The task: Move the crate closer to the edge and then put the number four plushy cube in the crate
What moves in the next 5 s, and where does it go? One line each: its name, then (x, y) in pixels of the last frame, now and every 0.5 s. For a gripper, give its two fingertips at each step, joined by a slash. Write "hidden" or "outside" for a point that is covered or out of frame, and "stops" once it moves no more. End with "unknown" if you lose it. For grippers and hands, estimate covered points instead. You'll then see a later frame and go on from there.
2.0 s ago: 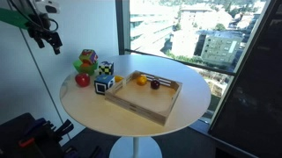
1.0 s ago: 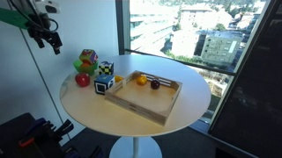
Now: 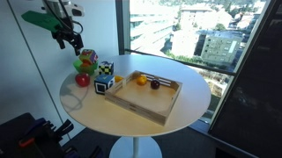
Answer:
gripper: (77, 55)/(63, 49) (86, 59)/(72, 53) (92, 63)/(78, 56) (101, 68)/(84, 62) (107, 70)/(88, 68) (109, 71)/(90, 69) (109, 72)/(90, 70) (114, 78)/(95, 76) (118, 85)/(100, 83) (120, 90)/(102, 88) (123, 92)/(104, 91)

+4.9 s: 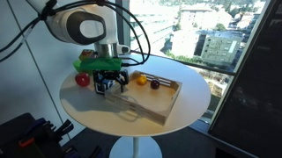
wooden crate: (145, 97) (145, 97) (145, 97) (145, 97) (145, 97) (145, 97) (145, 97) (144, 97) (142, 98) (140, 98) (139, 98)
gripper: (122, 92)/(104, 91) (123, 93)/(105, 92) (122, 93)/(104, 92) (122, 93)/(104, 92) (120, 94)/(102, 93) (118, 96)/(100, 95) (116, 97)/(98, 95) (114, 97)/(96, 96) (112, 98)/(93, 97) (109, 99)/(90, 99) (108, 100)/(88, 100)

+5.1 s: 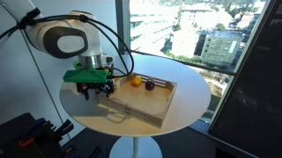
gripper: (108, 100)/(89, 100) (110, 97)/(91, 96) (115, 92)/(98, 90) (118, 87)/(101, 85) (117, 83)/(100, 81) (113, 80)/(97, 77) (109, 79)/(94, 76) (109, 80)/(95, 76) (110, 81)/(96, 78) stops

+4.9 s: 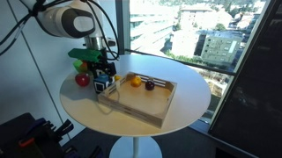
blue number four plush cube: (104, 84) (104, 83) (104, 83) (104, 83) (104, 83) (105, 83) (105, 84) (105, 83) (106, 76) (111, 74) (117, 79)
gripper: (111, 82)/(97, 79) (112, 80)/(98, 76) (111, 78)/(98, 75) (111, 78)/(97, 75) (111, 80)/(97, 77) (110, 82)/(97, 79) (108, 83)/(99, 81) (104, 82)/(101, 81) (105, 74)/(102, 74) (111, 71)/(108, 70) (116, 76)/(114, 75)

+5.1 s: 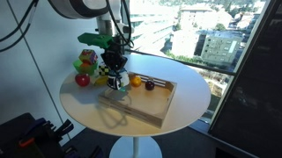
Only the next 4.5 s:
blue number four plush cube: (118, 79) (120, 85) (123, 87) (122, 90) stops
gripper: (117, 77)/(114, 76) (119, 82)/(117, 81) (124, 84)/(118, 82) (127, 81)/(113, 76) (123, 75)/(109, 70) (117, 68)/(102, 64) (108, 63)/(93, 58) (98, 60)/(83, 55) (94, 53)/(78, 48) (96, 45)/(80, 42)

